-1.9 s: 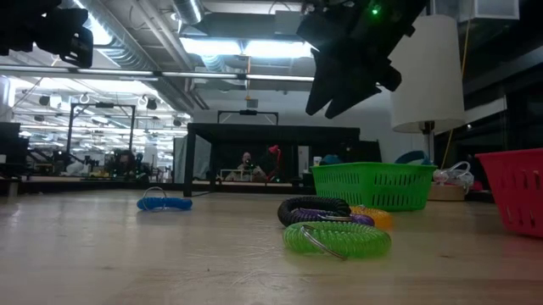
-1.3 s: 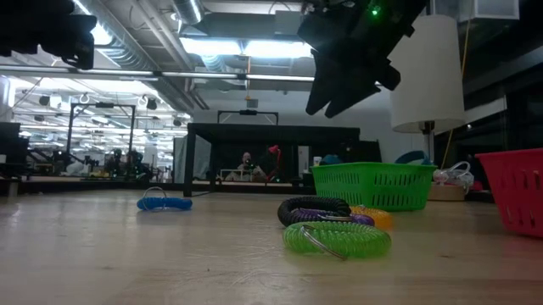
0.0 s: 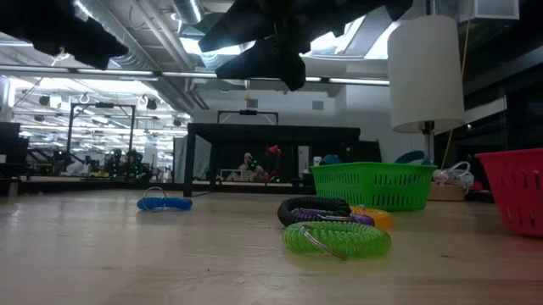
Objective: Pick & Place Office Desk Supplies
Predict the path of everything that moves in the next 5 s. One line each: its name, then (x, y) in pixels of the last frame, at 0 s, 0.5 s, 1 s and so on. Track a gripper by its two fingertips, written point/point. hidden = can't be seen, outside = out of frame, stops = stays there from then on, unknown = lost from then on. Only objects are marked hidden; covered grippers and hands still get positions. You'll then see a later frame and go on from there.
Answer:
blue coil keychain: (165, 203) (165, 203) (165, 203) (167, 204) (172, 205) (165, 197) (124, 141) (86, 86) hidden hidden hidden
robot's left gripper: (129, 56)/(117, 50) (163, 122)/(154, 120) (170, 164)/(164, 163) (180, 186)/(174, 185) (187, 225)/(181, 227) (186, 192)/(185, 192) (180, 169)/(180, 169) (97, 58)/(97, 57) outside outside outside
robot's right gripper: (203, 50)/(218, 75) (202, 7)/(215, 36) outside outside outside outside outside outside outside outside outside

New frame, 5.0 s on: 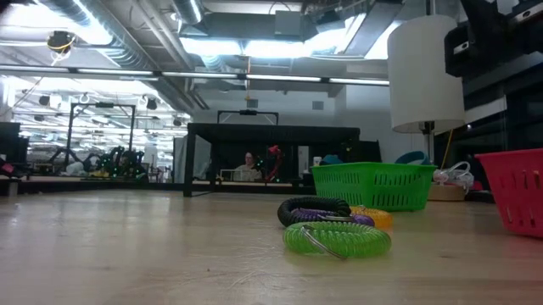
purple coil keychain: (333, 220) (333, 220) (333, 220) (339, 220) (339, 220) (340, 220) (344, 221) stops
orange coil keychain: (363, 218) (363, 218) (363, 218) (375, 217) (375, 217) (375, 217) (377, 217) stops
robot's left gripper: outside (206, 93)/(185, 77) (280, 152)/(264, 143) (308, 185)/(300, 186) (309, 178)/(304, 183) (300, 188)/(293, 189) (302, 185)/(296, 184) (309, 205)/(304, 205) (284, 162)/(284, 162) (51, 15)/(49, 14) outside

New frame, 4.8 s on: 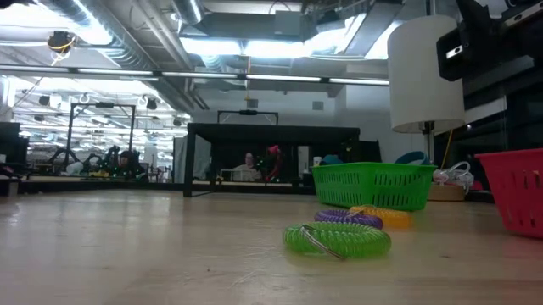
robot's left gripper: outside outside (75, 25)/outside (235, 140)/(203, 146) (331, 192)/(301, 208) (311, 230)/(294, 238) (174, 188)/(173, 188) outside outside outside (108, 11)/outside

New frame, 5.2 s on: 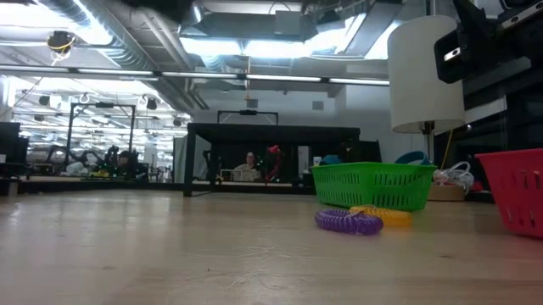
robot's left gripper: (198, 41)/(171, 33) (291, 122)/(278, 119) (322, 175)/(308, 179) (330, 232)/(318, 240) (224, 194)/(222, 194) outside outside outside (175, 34)/(142, 19) (292, 127)/(278, 126) (362, 186)/(350, 195)
robot's right gripper: outside outside outside outside outside/(452, 2) outside/(452, 3) outside/(448, 4) stops

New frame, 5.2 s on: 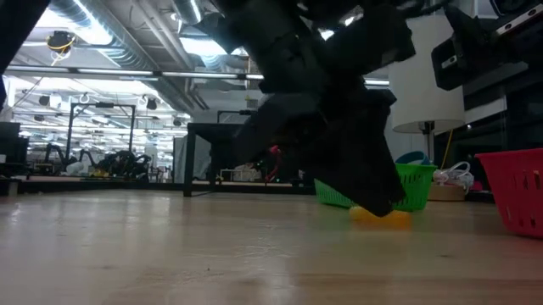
orange coil keychain: (381, 217) (349, 217) (247, 215) hidden hidden hidden hidden hidden hidden hidden hidden
robot's left gripper: (370, 189)/(359, 199) (320, 225)/(310, 229) (177, 229)/(176, 228) outside outside outside outside outside outside outside outside

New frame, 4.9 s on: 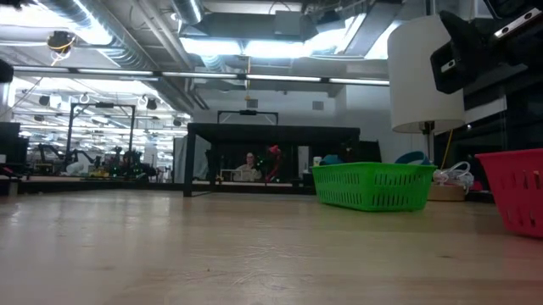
black plastic basket: hidden hidden (41, 173) (105, 148) (170, 123) (222, 102) (222, 98) (223, 99) (225, 103) (226, 108) (227, 111)
robot's left gripper: outside outside (6, 147)/(6, 146) (182, 80)/(182, 80) (206, 80)/(206, 80) (205, 99)/(205, 99) (208, 95)/(209, 94) (208, 96)/(209, 95) (207, 96)/(209, 94) (207, 96)/(213, 89) (214, 68)/(217, 62)

